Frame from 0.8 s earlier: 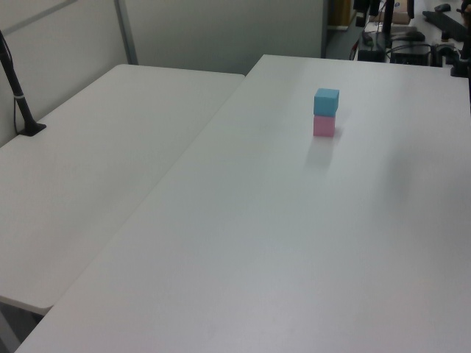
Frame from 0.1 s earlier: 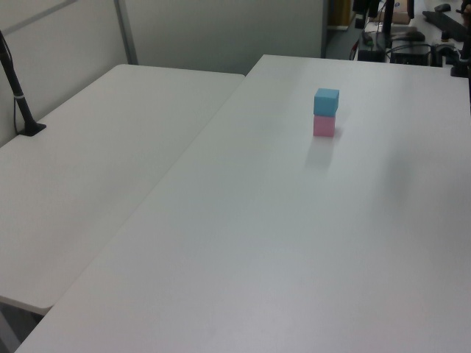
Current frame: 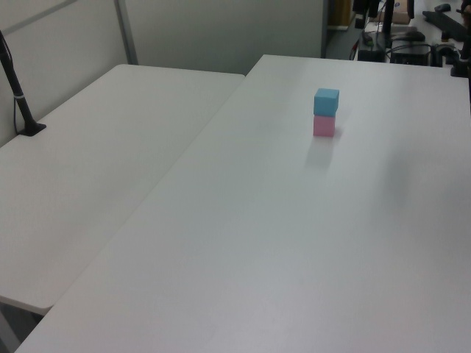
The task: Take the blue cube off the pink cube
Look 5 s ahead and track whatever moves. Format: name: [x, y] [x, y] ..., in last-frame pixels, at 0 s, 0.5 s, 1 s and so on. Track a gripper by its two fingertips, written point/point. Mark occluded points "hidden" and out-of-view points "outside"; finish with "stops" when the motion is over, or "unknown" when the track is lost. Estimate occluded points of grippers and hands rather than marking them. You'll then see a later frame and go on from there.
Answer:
blue cube: [326, 102] [326, 102] [326, 102] [326, 102] [326, 102] [326, 103] [330, 90] [335, 84] [337, 92] [338, 97] [338, 97]
gripper: [373, 17]/[360, 28] [375, 23]/[362, 34] [360, 41]/[355, 54] [340, 73]/[334, 87] [337, 88]/[328, 103] [334, 97]/[328, 108] [335, 85]/[329, 94] [341, 75]/[335, 83] [344, 89]/[338, 98] [345, 84]/[335, 99] [352, 46]/[339, 59]

